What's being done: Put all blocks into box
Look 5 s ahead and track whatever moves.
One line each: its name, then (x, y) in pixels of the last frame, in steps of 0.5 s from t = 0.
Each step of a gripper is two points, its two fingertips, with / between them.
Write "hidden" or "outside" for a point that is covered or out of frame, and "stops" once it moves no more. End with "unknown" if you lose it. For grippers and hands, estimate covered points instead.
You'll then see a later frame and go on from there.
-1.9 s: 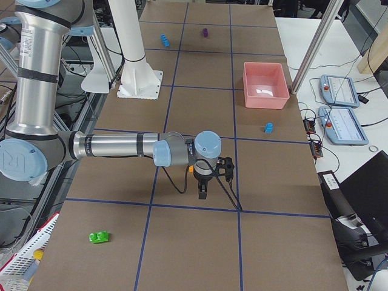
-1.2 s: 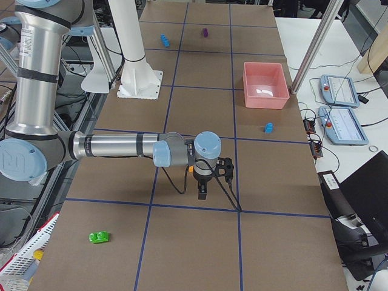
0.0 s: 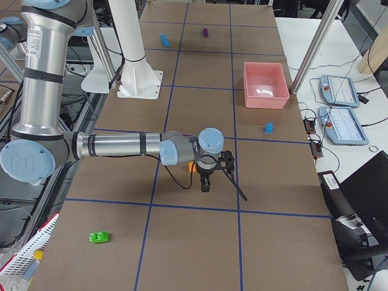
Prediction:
orange block: (193, 167) (193, 167) (193, 167) (200, 158) (213, 142) (227, 125) (243, 104) (261, 82) (266, 78) (263, 84) (262, 87)
robot's left gripper: (214, 2)/(213, 6) (214, 7)/(213, 11) (214, 7)/(213, 11) (214, 7)/(213, 11) (214, 8)/(213, 12) (210, 14)/(213, 18) (206, 16)/(212, 20) (202, 17)/(209, 21) (201, 18)/(209, 21) (200, 22)/(209, 26) (203, 29)/(212, 32)
robot's right gripper: (201, 169)/(203, 188) (198, 157)/(200, 174) (194, 155)/(197, 171) (192, 158)/(194, 171) (193, 162)/(193, 168) (218, 130)/(218, 135) (250, 89)/(249, 93) (263, 74)/(262, 78) (266, 76)/(265, 80) (269, 70)/(266, 80) (273, 81)/(271, 94)

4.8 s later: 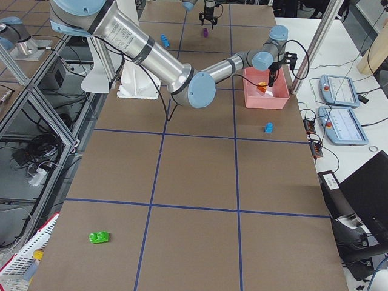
purple block: (205, 33) (205, 33) (205, 33) (205, 34) (206, 35) (206, 35) (207, 35) (218, 38) (232, 42) (249, 48) (250, 59)
robot's left gripper: (202, 27)/(211, 30) (203, 30)/(212, 33) (203, 31)/(211, 34) (202, 32)/(209, 35) (201, 32)/(209, 34) (201, 33)/(209, 35) (203, 34)/(209, 36) (209, 38)/(213, 39) (231, 44)/(235, 44) (252, 48)/(256, 48) (261, 59)/(266, 59)
robot's right gripper: (272, 74)/(270, 86) (273, 86)/(271, 100) (270, 95)/(269, 109) (269, 97)/(267, 111) (269, 98)/(267, 112) (268, 99)/(266, 112) (270, 100)/(268, 114) (269, 108)/(267, 123) (254, 127)/(251, 143) (225, 159)/(223, 177) (189, 187)/(187, 207)

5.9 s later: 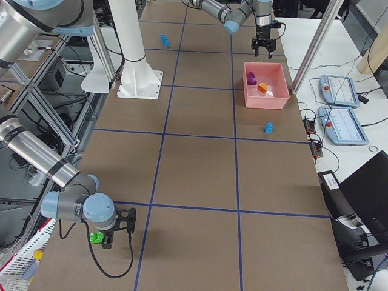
green block: (99, 237) (99, 237) (100, 236) (102, 236) (104, 235) (159, 204) (210, 161) (244, 117) (249, 101) (254, 85) (255, 87)
robot's left gripper: (257, 58)/(269, 60) (249, 48)/(259, 52) (230, 37)/(234, 42) (219, 33)/(221, 38) (203, 32)/(201, 38) (186, 37)/(180, 42) (176, 39)/(168, 43) (173, 37)/(164, 39) (170, 39)/(161, 41) (169, 41)/(160, 43) (167, 42)/(160, 43)
robot's right gripper: (115, 219)/(112, 241) (95, 231)/(91, 254) (99, 227)/(93, 250) (100, 227)/(94, 247) (105, 227)/(103, 235) (152, 202)/(151, 210) (217, 160)/(216, 167) (245, 109)/(244, 115) (251, 86)/(250, 91) (254, 81)/(252, 86) (256, 81)/(255, 85)

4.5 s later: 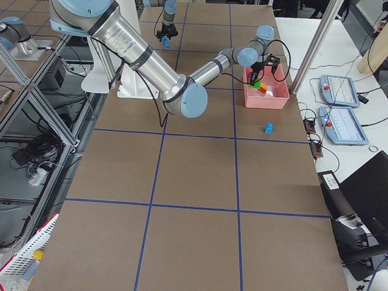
green block: (255, 84) (255, 87) (255, 90) (256, 93) (256, 93) hidden hidden hidden hidden hidden hidden
long blue block: (165, 41) (165, 41) (165, 41) (165, 41) (179, 42) (210, 43) (240, 46) (260, 55) hidden hidden hidden
small blue block: (269, 128) (269, 128) (269, 128) (269, 128) (269, 128) (269, 128) (269, 128) (269, 127) (274, 118) (277, 109) (272, 98)
robot's left gripper: (169, 41)/(160, 43) (167, 42)/(160, 43) (166, 43)/(162, 44) (166, 42)/(163, 42) (180, 43)/(176, 44) (215, 41)/(212, 43) (245, 46)/(244, 49) (265, 55)/(264, 58) (269, 60)/(270, 63) (268, 55)/(268, 61) (255, 39)/(254, 45)
robot's right gripper: (254, 81)/(252, 86) (256, 81)/(255, 85) (259, 83)/(257, 87) (263, 77)/(259, 87) (269, 91)/(265, 103) (272, 111)/(269, 122) (272, 121)/(270, 133) (269, 122)/(268, 133) (269, 125)/(268, 129) (280, 102)/(279, 107) (276, 84)/(274, 88)

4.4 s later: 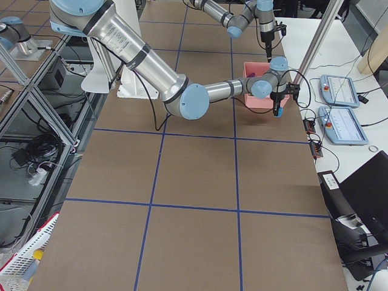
small blue block: (278, 112) (273, 101) (268, 90) (265, 88) (264, 92) stops
robot's left gripper: (269, 57)/(269, 63) (258, 45)/(258, 51) (246, 20)/(243, 25) (235, 7)/(231, 12) (229, 1)/(226, 7) outside/(224, 2) outside/(223, 2) outside/(221, 1) outside/(218, 2) outside/(213, 1) outside/(212, 2)
robot's right gripper: (277, 110)/(276, 114) (278, 85)/(277, 90) (268, 85)/(267, 89) (269, 78)/(266, 86) (270, 83)/(267, 94) (255, 131)/(255, 148) (235, 169)/(237, 189) (227, 178)/(228, 200) (224, 185)/(224, 207) stops

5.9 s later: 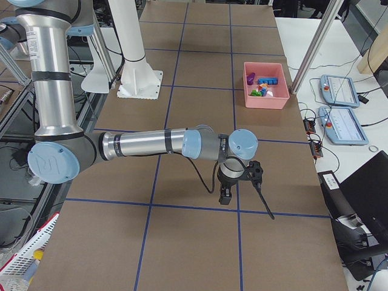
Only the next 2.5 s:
robot's right gripper: (222, 179)/(222, 201) (222, 178)/(222, 199) (219, 179)/(220, 201) (212, 179)/(213, 200) (210, 180)/(210, 201) (208, 184)/(208, 205)

